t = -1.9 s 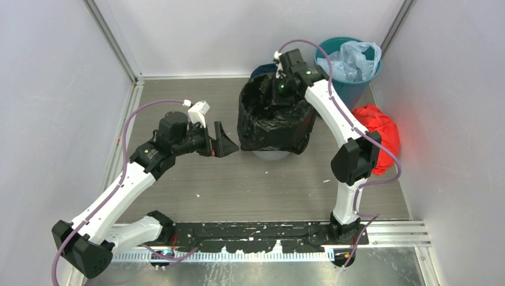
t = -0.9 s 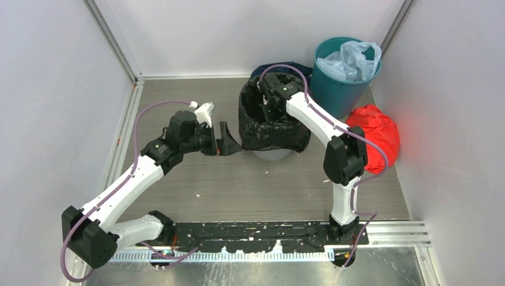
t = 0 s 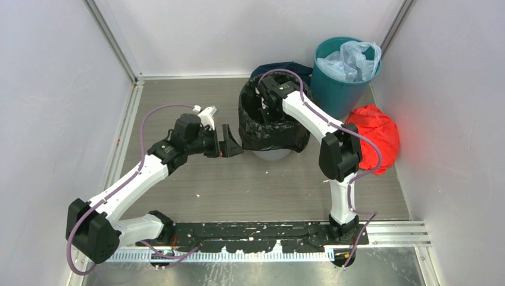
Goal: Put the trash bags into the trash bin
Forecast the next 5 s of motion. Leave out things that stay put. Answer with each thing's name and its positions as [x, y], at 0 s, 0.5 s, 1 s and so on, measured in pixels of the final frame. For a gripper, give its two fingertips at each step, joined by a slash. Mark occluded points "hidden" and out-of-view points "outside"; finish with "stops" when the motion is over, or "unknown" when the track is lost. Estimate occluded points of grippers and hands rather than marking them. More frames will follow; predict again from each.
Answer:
black trash bag: [276, 113] [275, 115] [269, 122] [264, 129] stops
grey trash bin: [275, 118] [274, 119] [269, 125] [264, 131] stops
robot's left gripper: [225, 150]/[242, 150] [225, 150]/[242, 150] [220, 149]/[238, 150] [214, 150]/[231, 151] [212, 148]/[230, 149] [213, 142]/[232, 144] [213, 142]/[231, 145] [202, 136]/[223, 141] [191, 141]/[212, 138] [210, 149]/[226, 143] [213, 154]/[227, 149]
robot's right gripper: [271, 137]/[272, 137] [266, 150]/[266, 150] [257, 162]/[257, 162] [256, 170]/[256, 170] [259, 157]/[259, 157] [257, 142]/[257, 142] [257, 132]/[257, 132] [268, 120]/[268, 120] [272, 139]/[272, 139] [274, 151]/[274, 151] [271, 138]/[271, 138]

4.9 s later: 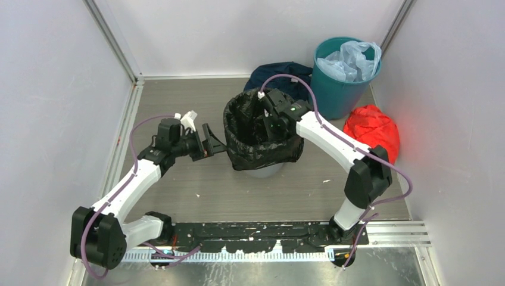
robot's left gripper: [213, 154]/[227, 148] [216, 153]/[229, 147] [223, 146]/[227, 144] [224, 146]/[227, 145] [224, 145]/[229, 142] [227, 144]/[230, 141] [231, 143]/[233, 142] [230, 151]/[232, 150] [230, 154]/[232, 153] [224, 153]/[228, 151] [216, 149]/[221, 148]
robot's right gripper: [272, 141]/[272, 141] [264, 137]/[264, 137] [252, 146]/[253, 145] [252, 153]/[252, 153] [254, 156]/[254, 156] [254, 156]/[254, 156] [252, 158]/[252, 158] [251, 160]/[252, 160] [253, 163]/[253, 163] [256, 167]/[256, 167] [258, 153]/[258, 153]

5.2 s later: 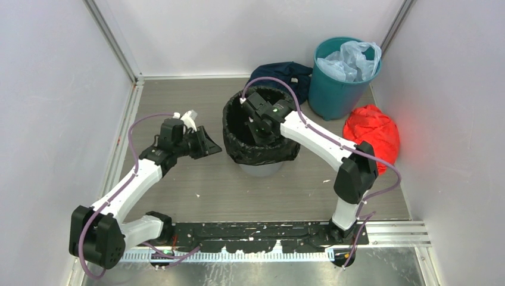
robot's left gripper: [216, 150]/[221, 149] [214, 149]/[220, 147] [214, 148]/[220, 146] [219, 146]/[224, 145] [222, 143]/[227, 141] [222, 142]/[226, 140] [222, 142]/[227, 140] [226, 145]/[230, 143] [233, 152]/[236, 151] [231, 159]/[235, 158] [219, 147]/[227, 147]
robot's right gripper: [261, 146]/[261, 146] [273, 140]/[274, 140] [278, 147]/[278, 146] [276, 158]/[276, 157] [276, 156]/[276, 155] [270, 139]/[270, 139] [255, 148]/[256, 148] [256, 158]/[256, 158] [255, 162]/[255, 162] [256, 168]/[257, 168] [256, 172]/[257, 171]

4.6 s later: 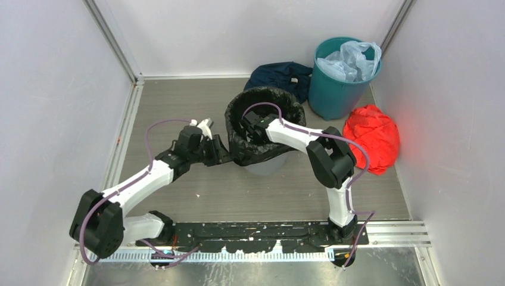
robot's left gripper: [227, 159]/[233, 158] [216, 149]/[224, 148] [210, 135]/[219, 134] [208, 116]/[218, 116] [244, 112]/[253, 112] [275, 124]/[287, 128] [281, 129]/[293, 134] [287, 133]/[300, 140] [289, 137]/[295, 141] [285, 140]/[291, 143] [278, 143]/[284, 147]
robot's right gripper: [257, 170]/[257, 170] [256, 172]/[257, 172] [255, 163]/[259, 161] [255, 140]/[262, 138] [296, 119]/[309, 119] [309, 140]/[319, 144] [302, 143]/[311, 147] [302, 143]/[308, 145] [302, 146]/[303, 146] [293, 150]/[294, 151] [294, 142]/[299, 145]

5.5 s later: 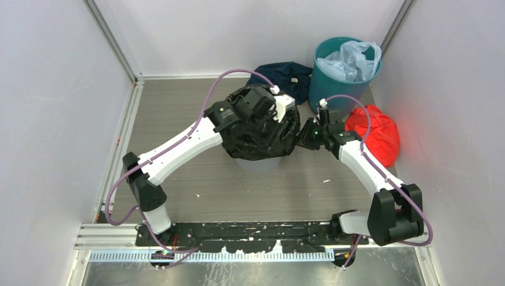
robot's left gripper: [274, 143]/[280, 148] [275, 143]/[281, 148] [276, 142]/[282, 147] [269, 134]/[281, 142] [244, 113]/[260, 124] [209, 111]/[230, 121] [190, 107]/[216, 113] [178, 110]/[204, 110] [190, 122]/[210, 120] [193, 129]/[211, 126] [197, 119]/[214, 117]
robot's right gripper: [294, 142]/[296, 143] [294, 149]/[295, 149] [292, 152]/[293, 152] [298, 142]/[306, 145] [304, 131]/[313, 135] [305, 121]/[316, 124] [306, 120]/[317, 123] [305, 111]/[314, 113] [266, 108]/[266, 108] [256, 131]/[260, 131] [269, 115]/[282, 113]

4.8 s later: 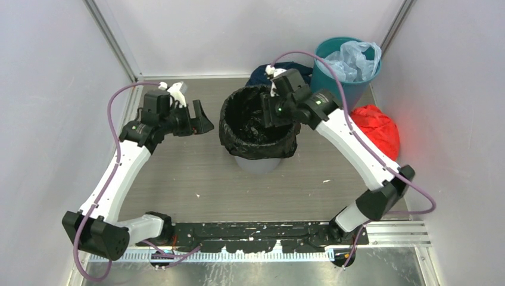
black trash bag: [260, 122] [260, 122] [259, 122] [254, 123] [251, 128] stops
grey trash bin: [260, 128] [260, 128] [259, 128] [254, 129] [252, 131] stops
robot's left gripper: [194, 128]/[213, 125] [202, 107]/[218, 107] [209, 114]/[225, 114] [212, 116]/[228, 115] [208, 115]/[224, 115] [211, 103]/[228, 102] [217, 102]/[231, 102] [218, 118]/[224, 118] [213, 126]/[225, 124] [212, 126]/[225, 124] [216, 126]/[224, 125]
robot's right gripper: [262, 123]/[272, 121] [278, 116]/[297, 113] [285, 118]/[304, 118] [285, 121]/[288, 120] [277, 117]/[286, 114] [277, 113]/[303, 110] [273, 133]/[297, 135] [273, 125]/[287, 125] [278, 106]/[296, 107] [286, 115]/[308, 117] [275, 129]/[293, 131]

